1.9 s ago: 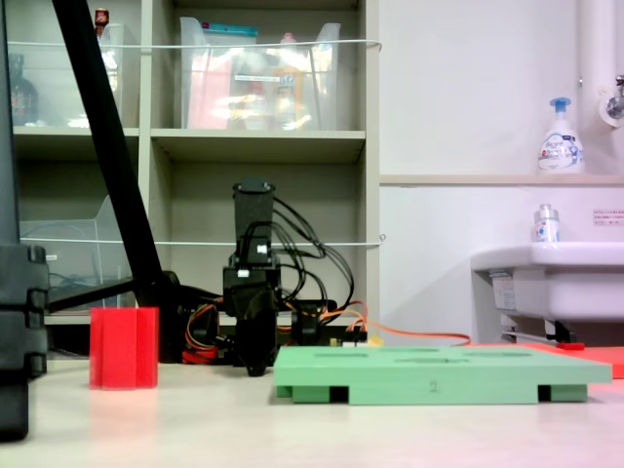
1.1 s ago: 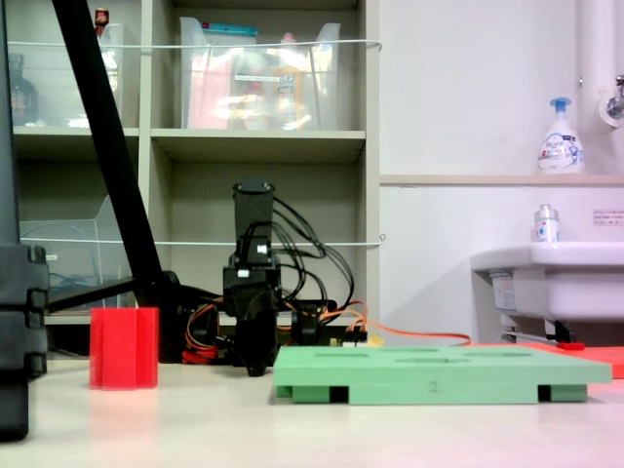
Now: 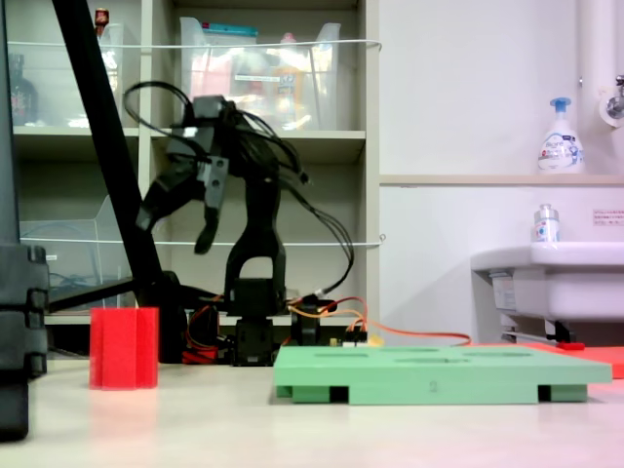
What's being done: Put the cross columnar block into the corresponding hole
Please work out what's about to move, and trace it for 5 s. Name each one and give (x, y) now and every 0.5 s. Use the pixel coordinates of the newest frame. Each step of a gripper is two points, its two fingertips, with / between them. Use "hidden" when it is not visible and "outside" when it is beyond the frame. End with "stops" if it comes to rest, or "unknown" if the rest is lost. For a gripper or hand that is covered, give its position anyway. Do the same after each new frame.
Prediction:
red cross-shaped block: (124, 348) (124, 348) (124, 348) (135, 338) (164, 313) (208, 294) (315, 301) (423, 308) (431, 316) stops
black robot gripper: (141, 228)/(200, 253) (86, 254)/(183, 292) (64, 289)/(172, 335) (70, 302)/(178, 346) (120, 282)/(208, 311) (179, 268)/(253, 283) (280, 282)/(359, 284) (381, 295)/(465, 286) (388, 308)/(471, 300) (390, 313)/(474, 305) (389, 313)/(473, 305)

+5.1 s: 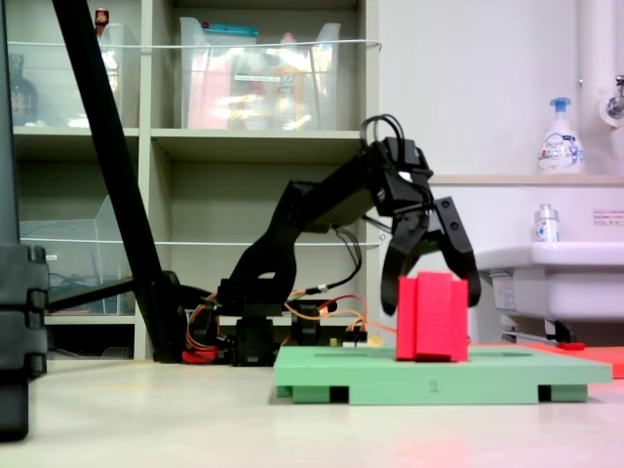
red cross-shaped block: (432, 319) (427, 315) (410, 299) (415, 302) (419, 305) (424, 309) (433, 319) (431, 322) (430, 325) (429, 344) (427, 352)
black robot gripper: (389, 313)/(473, 305) (383, 309)/(466, 301) (371, 285)/(450, 282) (374, 286)/(455, 281) (377, 287)/(459, 281) (381, 290)/(464, 282) (390, 295)/(474, 287) (389, 298)/(473, 292) (388, 302)/(473, 296) (371, 311)/(471, 318) (344, 304)/(467, 330)

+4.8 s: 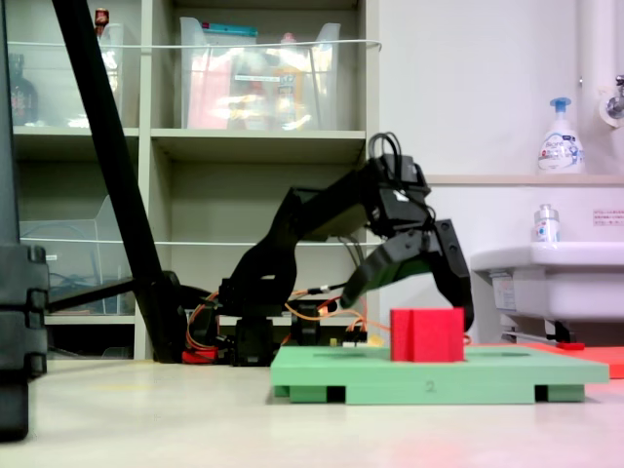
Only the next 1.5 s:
black robot gripper: (344, 304)/(467, 330) outside (253, 336)/(256, 339) (252, 357)/(254, 360)

